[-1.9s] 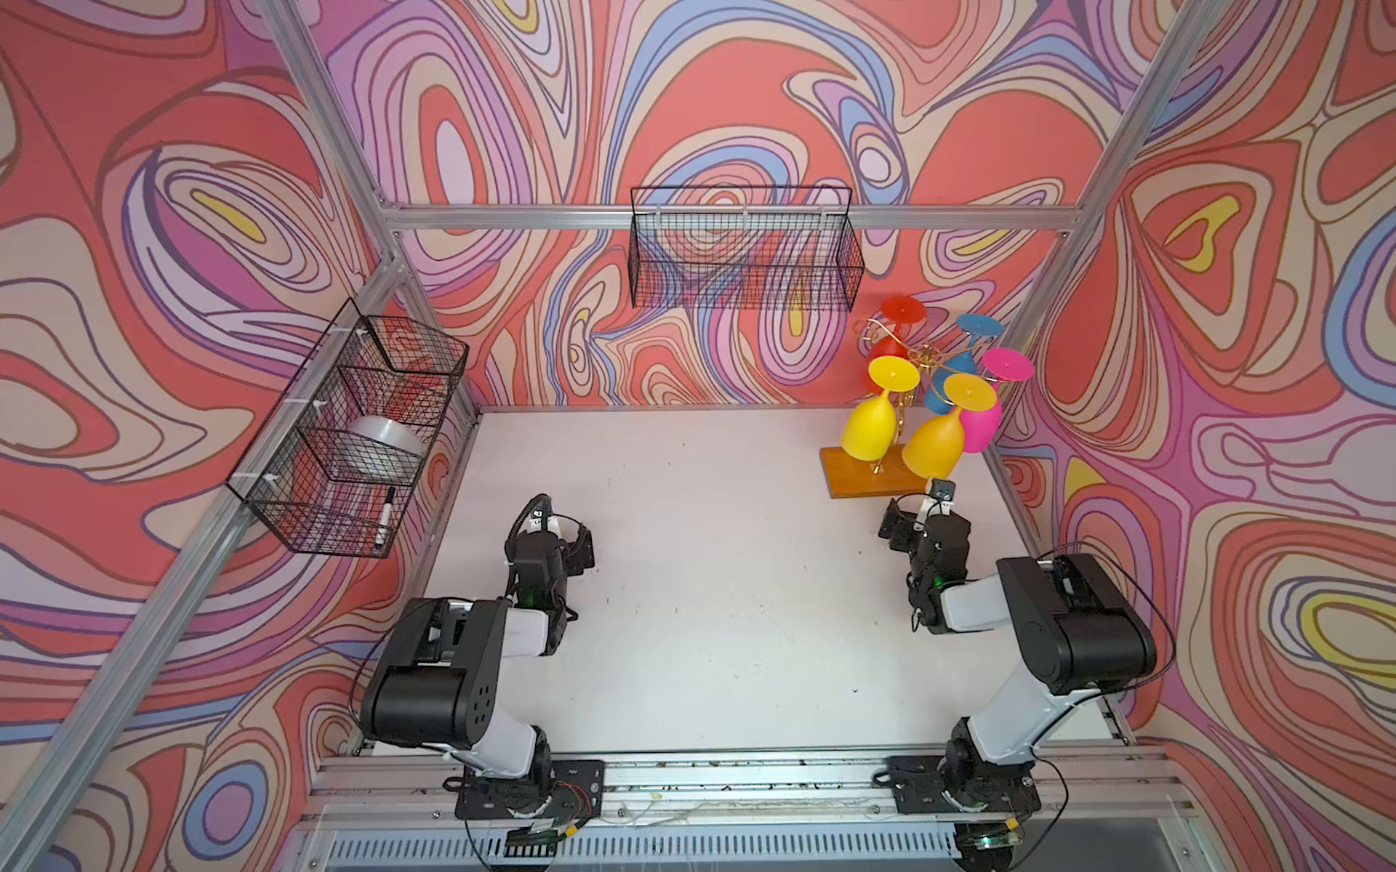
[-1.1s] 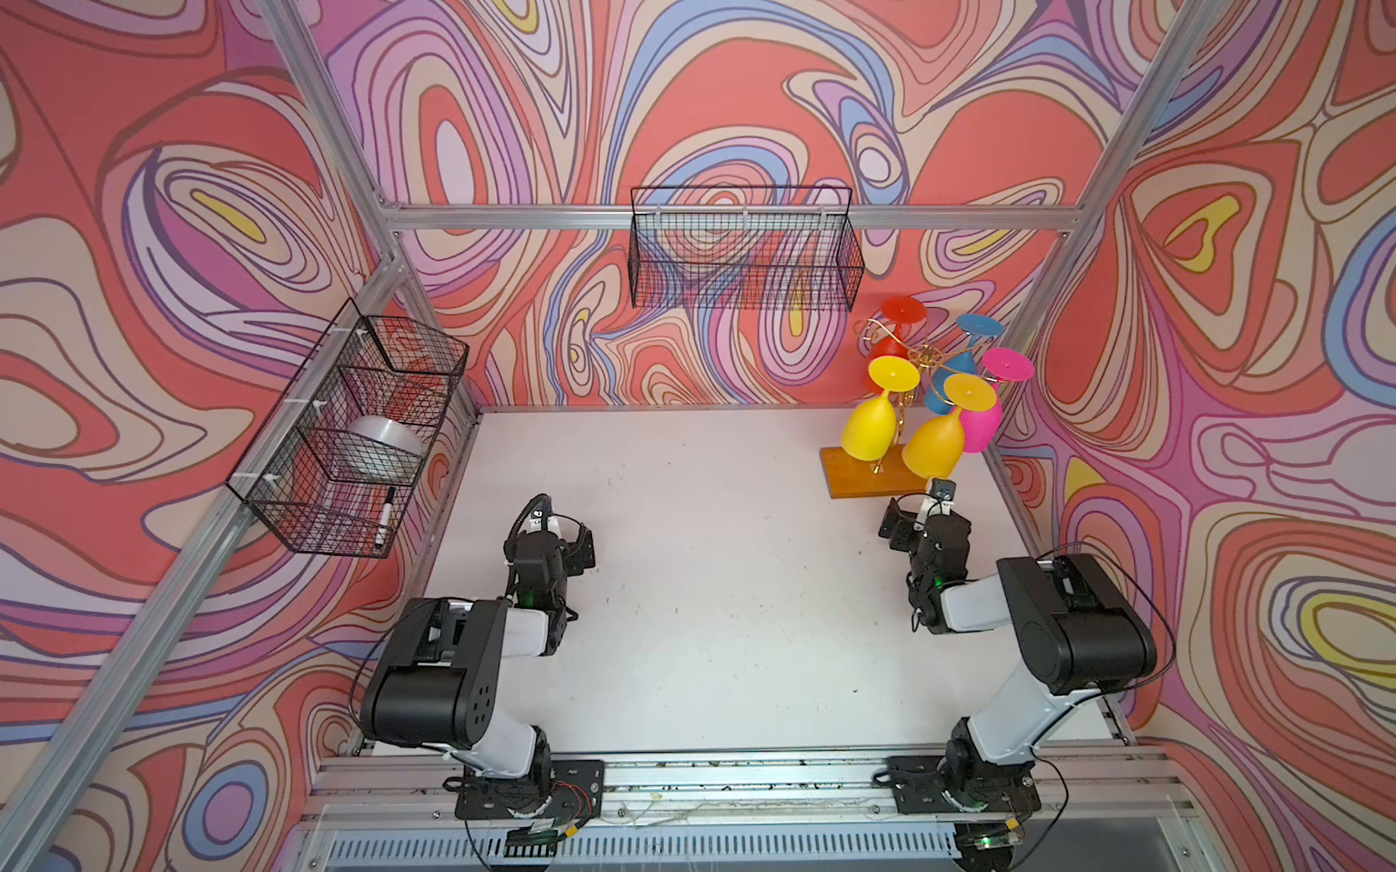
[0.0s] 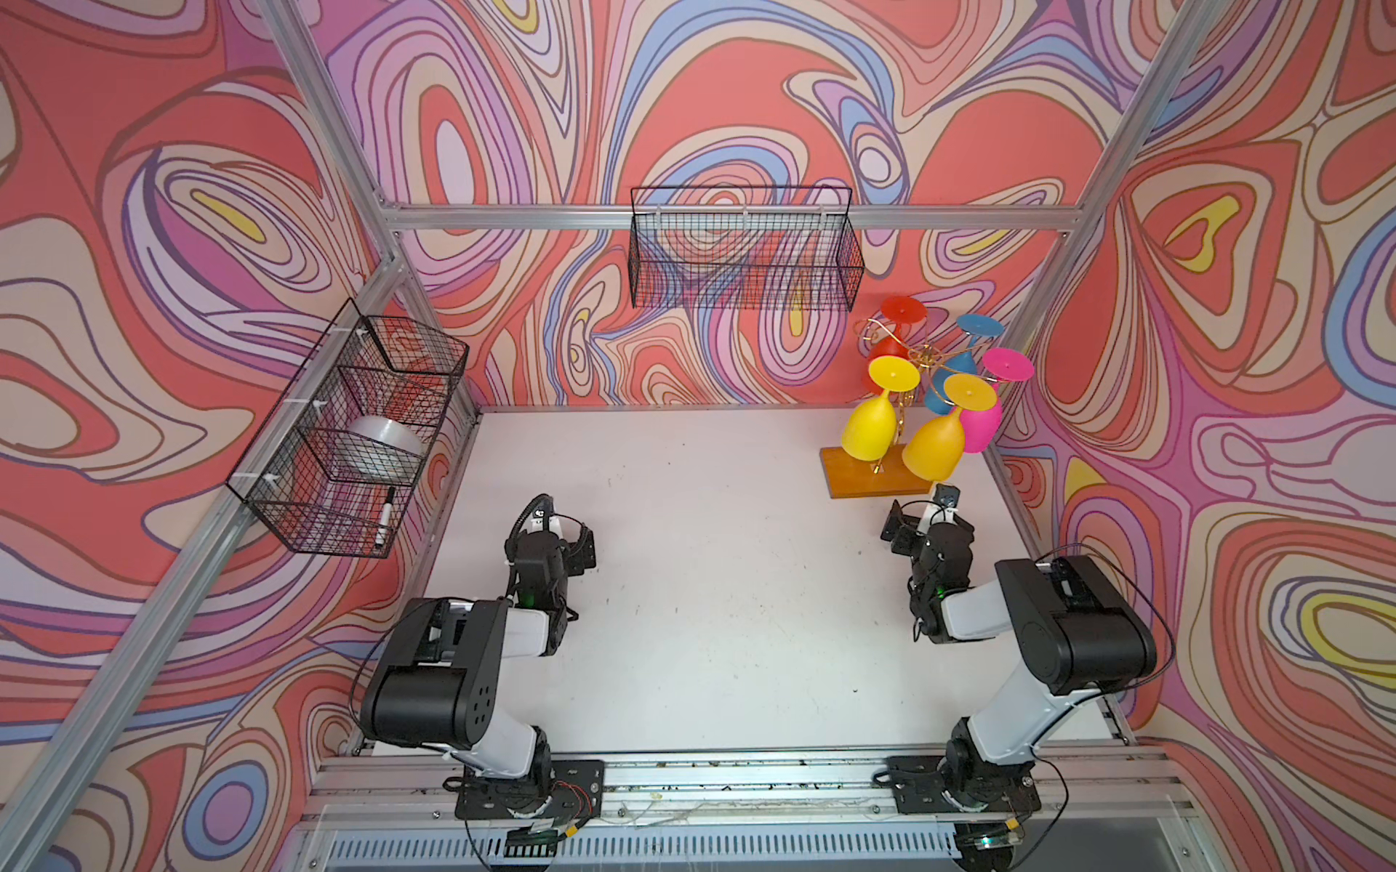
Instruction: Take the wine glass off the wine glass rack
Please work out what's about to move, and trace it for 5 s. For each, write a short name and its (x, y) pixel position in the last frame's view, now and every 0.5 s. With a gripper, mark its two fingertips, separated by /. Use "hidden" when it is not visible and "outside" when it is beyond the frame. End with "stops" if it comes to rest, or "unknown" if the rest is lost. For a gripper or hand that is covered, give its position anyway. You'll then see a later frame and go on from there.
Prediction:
robot's left gripper: (529, 531)/(582, 526) (535, 532)/(590, 530) (531, 531)/(587, 528) (572, 483)/(631, 495) (605, 477)/(664, 493) (644, 441)/(702, 469) (663, 478)/(716, 517) (691, 501)/(738, 550) (706, 511)/(750, 565) (708, 513)/(752, 567) (698, 502)/(745, 550)
robot's right gripper: (894, 504)/(943, 513) (897, 513)/(948, 522) (892, 511)/(946, 521) (913, 520)/(968, 539) (927, 511)/(979, 534) (944, 501)/(998, 529) (937, 454)/(987, 478) (911, 390)/(951, 419) (906, 346)/(930, 379) (1032, 369)/(1036, 409) (1010, 407)/(1004, 441)

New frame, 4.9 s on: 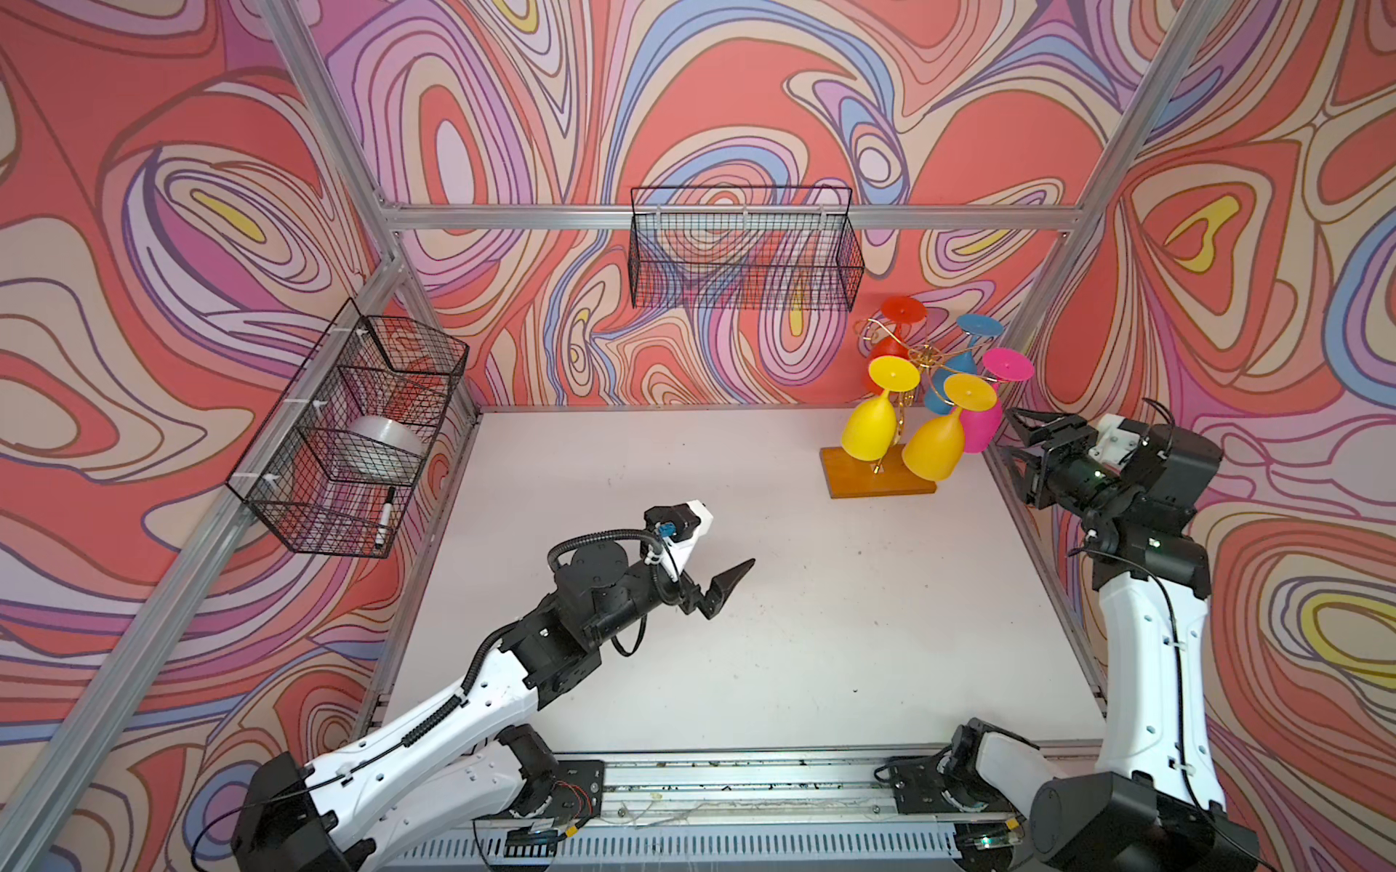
robot's left gripper: (704, 507)/(751, 559) (695, 490)/(738, 533) (697, 492)/(739, 535) stops
robot's right gripper: (1009, 410)/(1005, 446) (1008, 395)/(1003, 423) (1005, 393)/(1001, 415) (983, 389)/(980, 408) (983, 387)/(981, 398) (981, 390)/(980, 394) (981, 394)/(981, 394) (981, 394)/(981, 394) (961, 396)/(961, 396) (961, 376)/(961, 376) (964, 374)/(964, 374)

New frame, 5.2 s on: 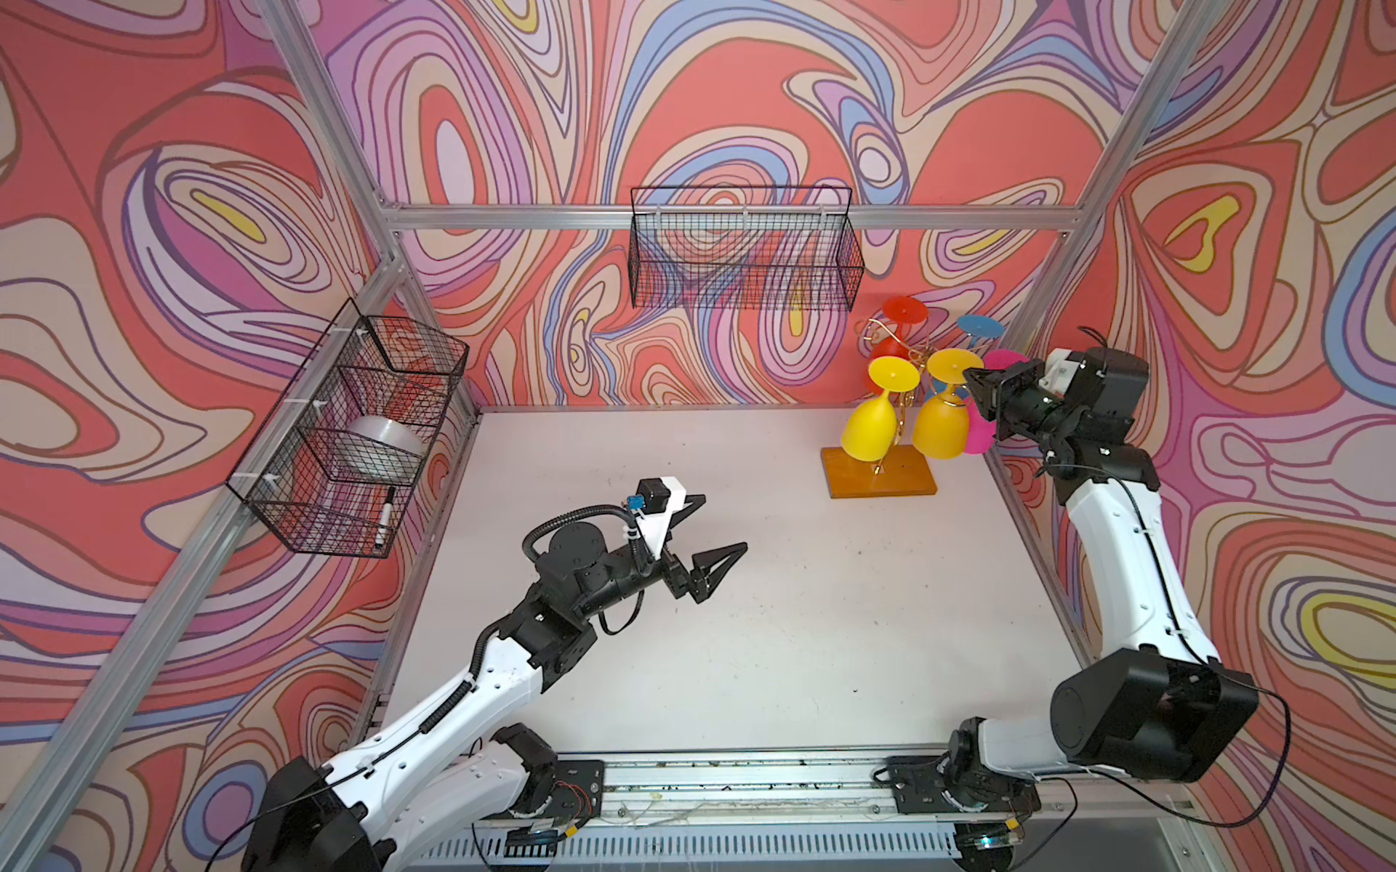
orange-yellow wine glass: (945, 408) (954, 412) (972, 424) (983, 472) (971, 508) (945, 531) (920, 553) (879, 562) (774, 584) (711, 606) (711, 552)
robot's left gripper: (706, 499)/(744, 545) (706, 500)/(743, 547) (705, 503)/(743, 549) (705, 502)/(743, 549) (701, 500)/(742, 544) (681, 490)/(729, 527) (655, 479)/(710, 508) (628, 495)/(687, 515) (590, 507)/(653, 511) (575, 539)/(634, 527) (595, 552)/(636, 527)
robot's right gripper: (966, 371)/(966, 371) (980, 373)/(980, 373) (1001, 390)/(1001, 390) (1005, 428)/(1005, 428) (964, 509)/(964, 509) (936, 544)/(936, 544) (921, 546)/(921, 546) (880, 549)/(880, 549) (762, 583)/(762, 583) (701, 613)/(701, 613) (686, 590)/(686, 590)

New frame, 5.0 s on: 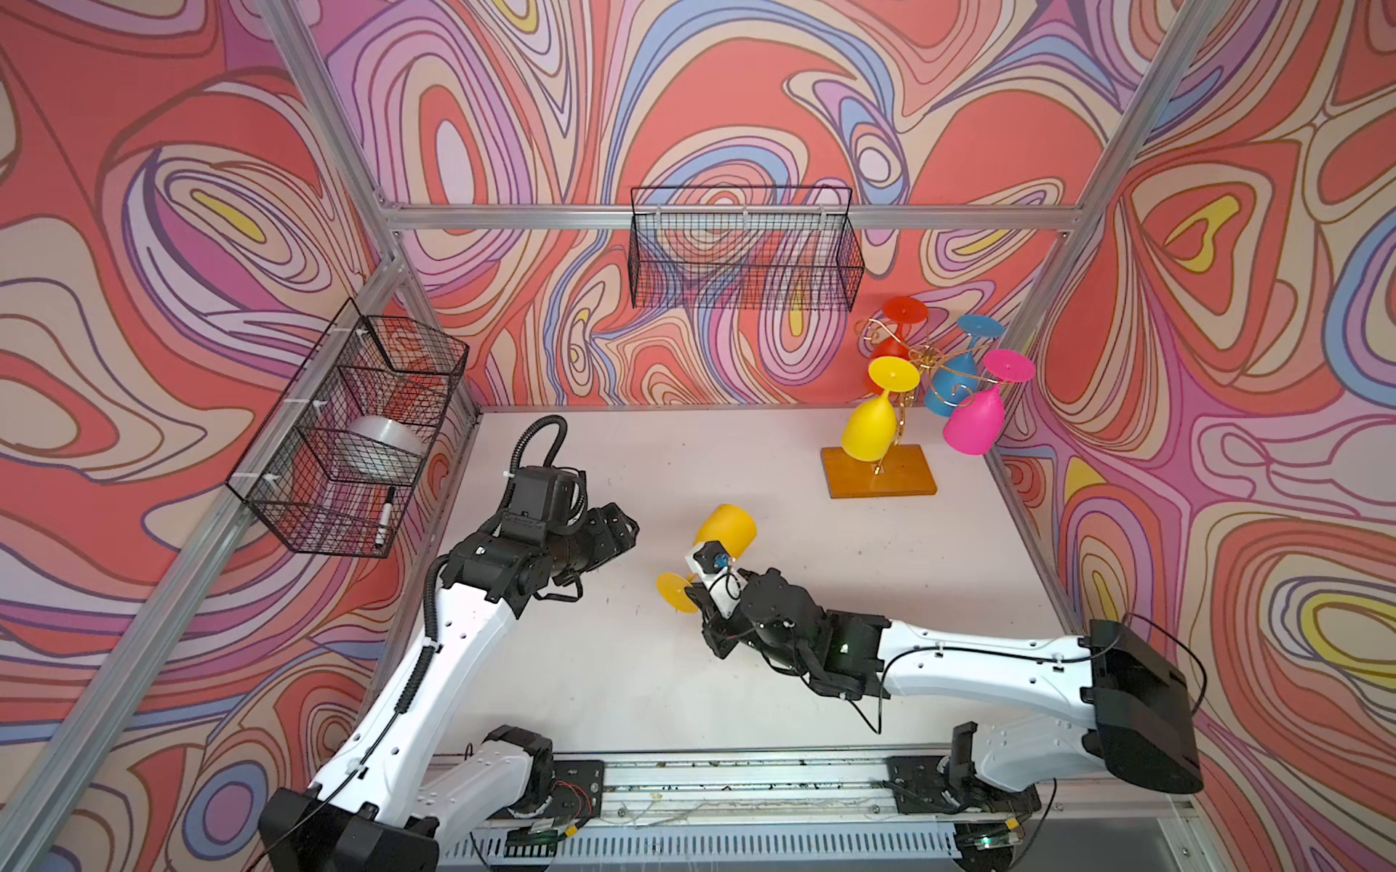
orange-yellow wine glass: (711, 552) (670, 512) (688, 505) (683, 498) (663, 502) (660, 512) (657, 514) (665, 504) (678, 495) stops
robot's left gripper: (595, 552)/(636, 527) (620, 523)/(649, 497) (601, 545)/(628, 518) (602, 557)/(628, 529) (612, 575)/(626, 558) (614, 568)/(616, 565) (608, 561)/(609, 559) (617, 544)/(619, 542) (640, 534)/(641, 532) stops
robot's right gripper: (686, 590)/(686, 590) (648, 571)/(648, 571) (664, 571)/(664, 571) (656, 558)/(656, 558) (628, 570)/(628, 570) (624, 576)/(624, 576) (616, 575)/(632, 556) (719, 513)/(745, 505) (697, 488)/(718, 485) (688, 489)/(710, 485) (681, 470)/(704, 463)

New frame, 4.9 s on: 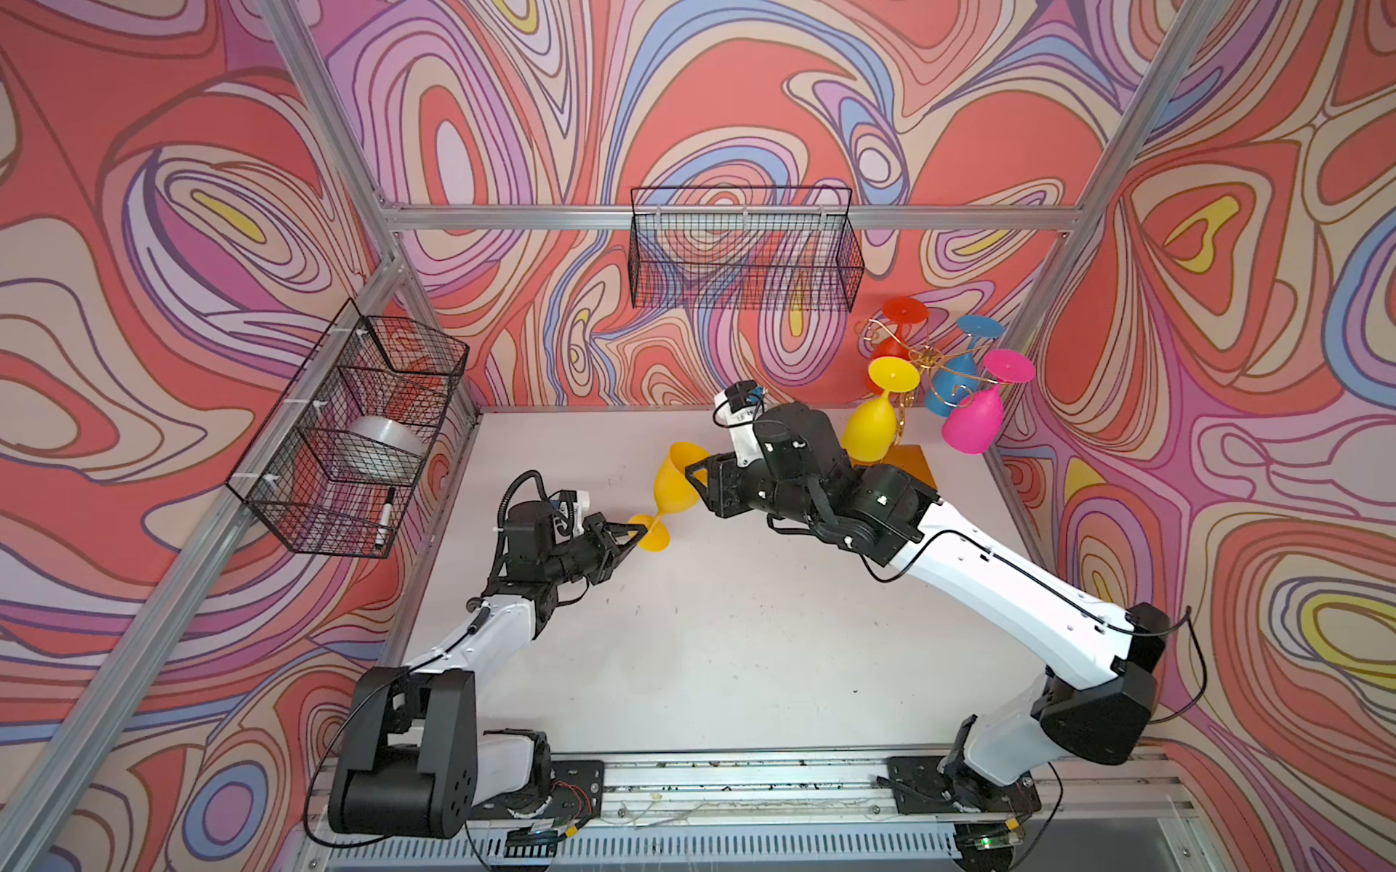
orange-yellow wine glass: (674, 490) (665, 490) (663, 487) (663, 486) (682, 493) hidden hidden hidden hidden hidden (604, 637)
robot's left gripper: (644, 532)/(644, 530) (640, 532)/(640, 530) (639, 526)/(640, 525) (640, 527)/(640, 525) (640, 537)/(644, 520) (639, 530)/(659, 510) (597, 470)/(645, 451) (550, 480)/(598, 456) stops
robot's right gripper: (687, 471)/(709, 466) (658, 468)/(681, 460) (651, 472)/(671, 464) (656, 472)/(658, 471) (666, 482)/(666, 482) (735, 493)/(735, 493) (726, 537)/(726, 537) (650, 619)/(650, 619) (597, 643)/(597, 643) (585, 648)/(585, 648) (575, 655)/(586, 637)

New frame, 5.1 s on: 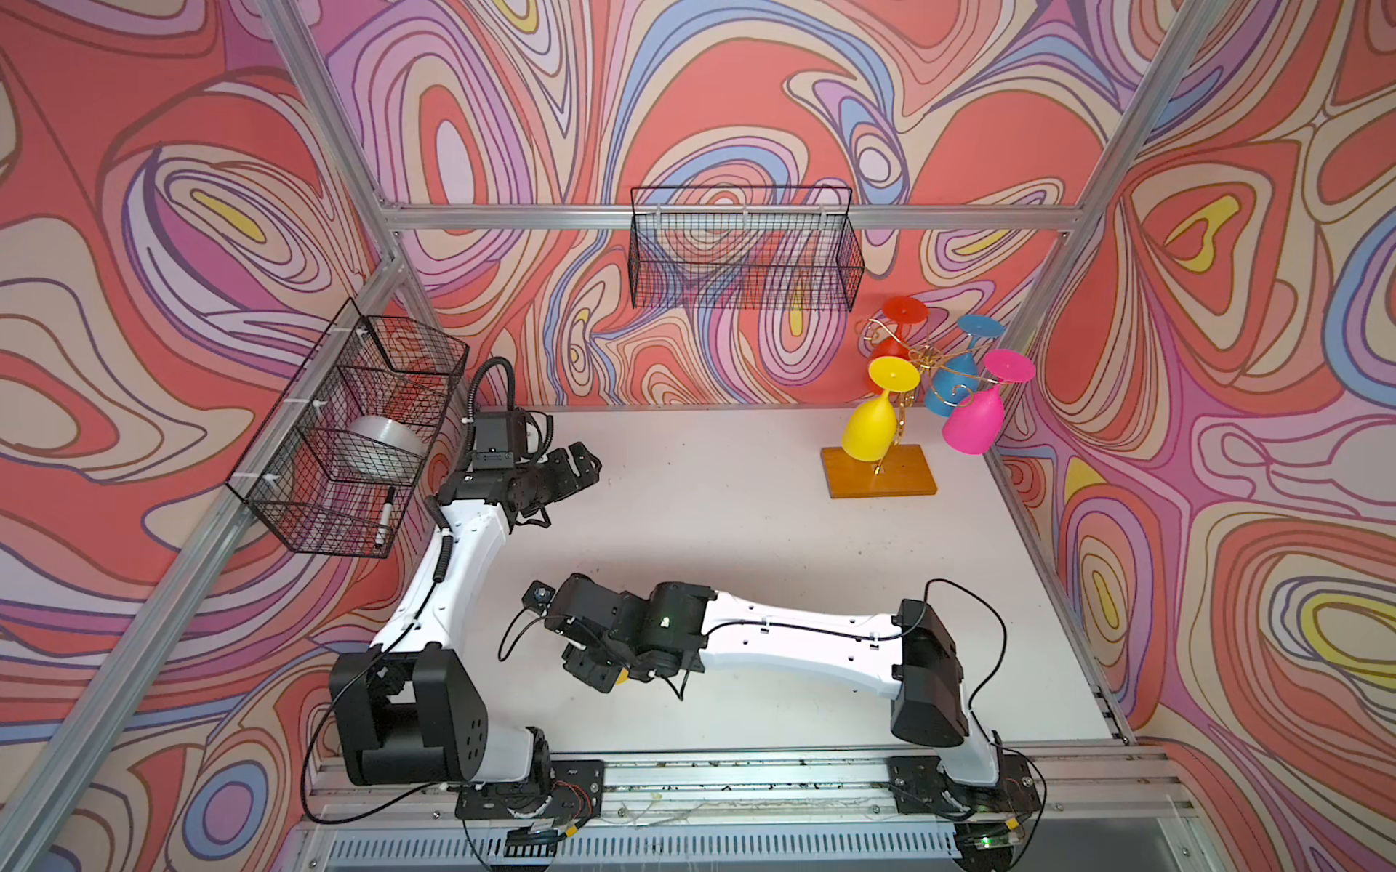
robot's left gripper: (552, 487)/(598, 464) (553, 489)/(599, 466) (580, 480)/(627, 466) (643, 485)/(688, 491) (658, 483)/(702, 498) (670, 487)/(713, 504) stops
robot's right gripper: (574, 655)/(587, 634) (603, 606)/(635, 566) (743, 478)/(788, 465) (855, 423)/(899, 428) (841, 385)/(878, 394) (873, 377)/(894, 400) (896, 367)/(906, 396) (894, 372)/(902, 402) (895, 368)/(899, 395) (897, 366)/(899, 384) (898, 367)/(898, 377)

